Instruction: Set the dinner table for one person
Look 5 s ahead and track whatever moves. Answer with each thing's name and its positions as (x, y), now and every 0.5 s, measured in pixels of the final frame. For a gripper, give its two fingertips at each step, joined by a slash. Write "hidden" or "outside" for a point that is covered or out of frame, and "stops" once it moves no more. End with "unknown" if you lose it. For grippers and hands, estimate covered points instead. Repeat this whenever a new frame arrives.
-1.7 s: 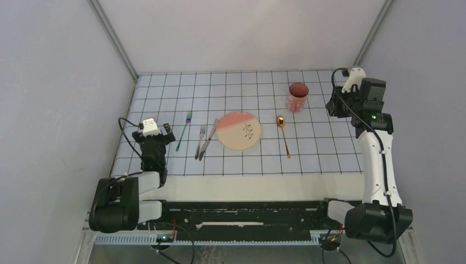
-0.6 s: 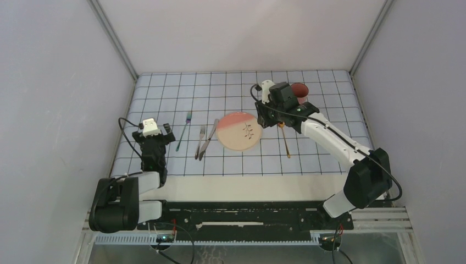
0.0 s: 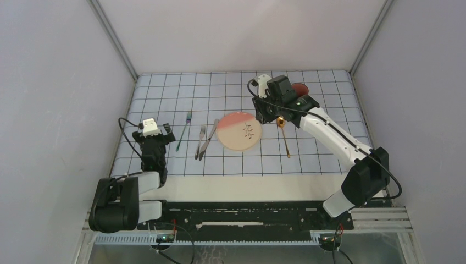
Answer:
robot's left gripper: (146, 131)/(166, 125) (149, 130)/(166, 126) (183, 109)/(198, 118) (198, 138)/(209, 149) (200, 136)/(210, 146) (200, 132)/(210, 142) (201, 128)/(211, 138) (201, 128)/(211, 138) (206, 128)/(215, 138) (204, 126)/(213, 136) (200, 124)/(209, 134)
robot's right gripper: (257, 118)/(262, 115) (256, 119)/(261, 116) (263, 115)/(268, 111) (269, 112)/(274, 109) (271, 109)/(276, 106) stops

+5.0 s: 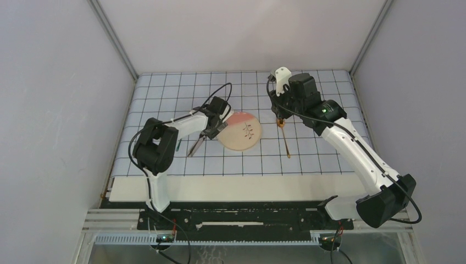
robot's left gripper: (199, 124)/(208, 134) (195, 119)/(204, 128) (194, 122)/(204, 130) (197, 120)/(208, 128) (197, 128)/(207, 136) (195, 127)/(205, 134) (194, 127)/(204, 134) (196, 130)/(205, 137) (198, 133)/(206, 138) (202, 136)/(208, 139) (204, 138)/(205, 138)

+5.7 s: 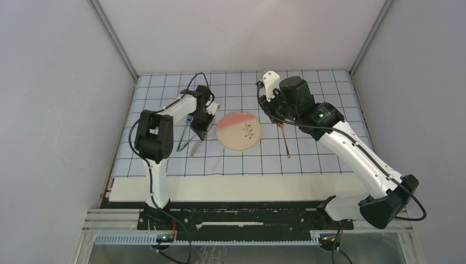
robot's left gripper: (204, 138)/(204, 138) (203, 133)/(203, 133) (199, 137)/(204, 139) (174, 134)/(186, 138) (155, 142)/(171, 146) (147, 147)/(165, 151) (146, 148)/(165, 152) stops
robot's right gripper: (265, 111)/(269, 107) (266, 111)/(270, 107) (256, 115)/(260, 111) (226, 117)/(233, 111) (205, 126)/(212, 121) (195, 136)/(203, 128) (194, 146)/(200, 138) (192, 150)/(198, 142) (196, 149)/(201, 138) (207, 141)/(210, 130) (214, 131)/(218, 120)

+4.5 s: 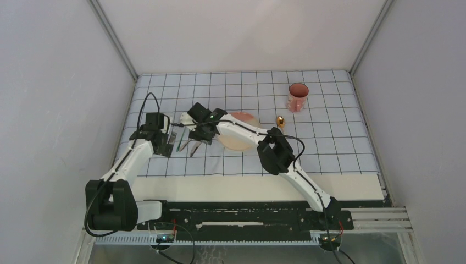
robot's right gripper: (208, 140)/(212, 129) (214, 132)/(217, 121) (205, 139)/(207, 127) (206, 148)/(207, 137) (209, 154)/(207, 143) (207, 135)/(212, 126) (206, 123)/(209, 120) (208, 119)/(208, 119) (209, 119)/(209, 119) (204, 131)/(204, 131) (202, 134)/(202, 134)

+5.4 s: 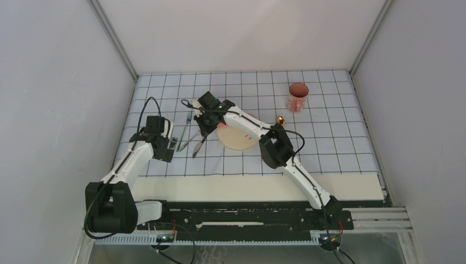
robot's right gripper: (203, 136)/(203, 136) (201, 143)/(201, 143) (202, 150)/(202, 150) (200, 135)/(200, 135) (206, 130)/(209, 127) (207, 133)/(211, 130) (207, 135)/(208, 134) (207, 135)/(208, 134) (211, 129)/(211, 129) (208, 126)/(212, 124) (206, 134)/(210, 131)

